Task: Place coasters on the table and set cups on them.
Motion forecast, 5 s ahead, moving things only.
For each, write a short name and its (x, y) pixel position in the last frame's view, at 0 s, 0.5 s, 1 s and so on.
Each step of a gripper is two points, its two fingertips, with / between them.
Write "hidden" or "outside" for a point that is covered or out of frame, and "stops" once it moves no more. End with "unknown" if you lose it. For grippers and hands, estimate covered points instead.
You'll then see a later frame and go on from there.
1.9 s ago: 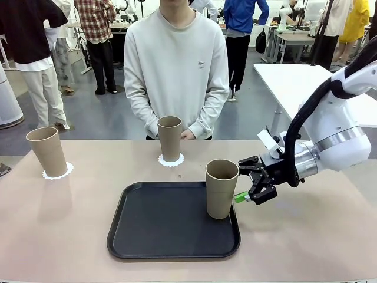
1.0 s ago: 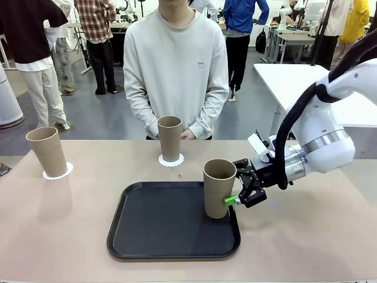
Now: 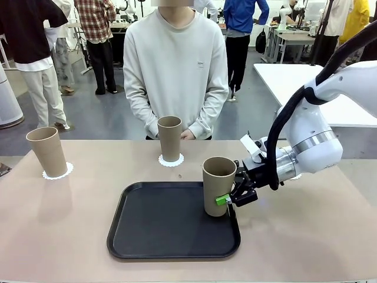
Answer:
brown cup: (218, 186) (236, 148) (253, 119) (266, 118) (281, 113) (296, 108) (307, 108) (301, 126) (297, 134) (295, 142) (294, 147)
robot's right gripper: (209, 183)/(215, 200) (232, 140)/(236, 158) (241, 122)/(244, 139) (268, 114)/(269, 128) (305, 101)/(302, 110) (306, 101)/(303, 109) (301, 111)/(300, 119) (296, 128)/(296, 137) (290, 134)/(290, 143) (289, 143)/(290, 153) (288, 147)/(289, 157)

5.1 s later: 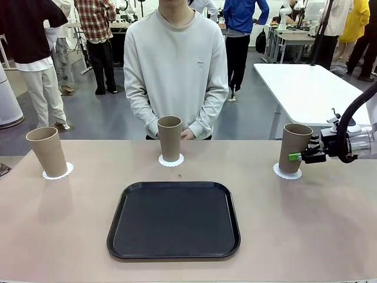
robot's right gripper: (288, 147)/(289, 157) (288, 149)/(289, 159) (288, 150)/(290, 162) (289, 152)/(291, 164) (291, 153)/(293, 165) (295, 155)/(297, 167) (306, 157)/(307, 169) (331, 151)/(326, 158) (356, 130)/(342, 129) (357, 118)/(341, 114) (357, 119)/(341, 114)

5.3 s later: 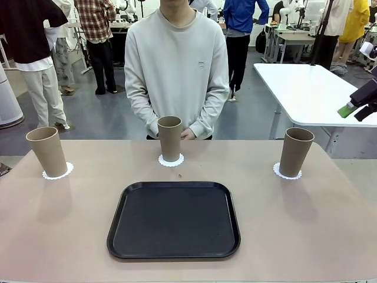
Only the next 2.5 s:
robot's right gripper: (357, 119)/(341, 114) (374, 122)/(364, 108) outside outside outside outside

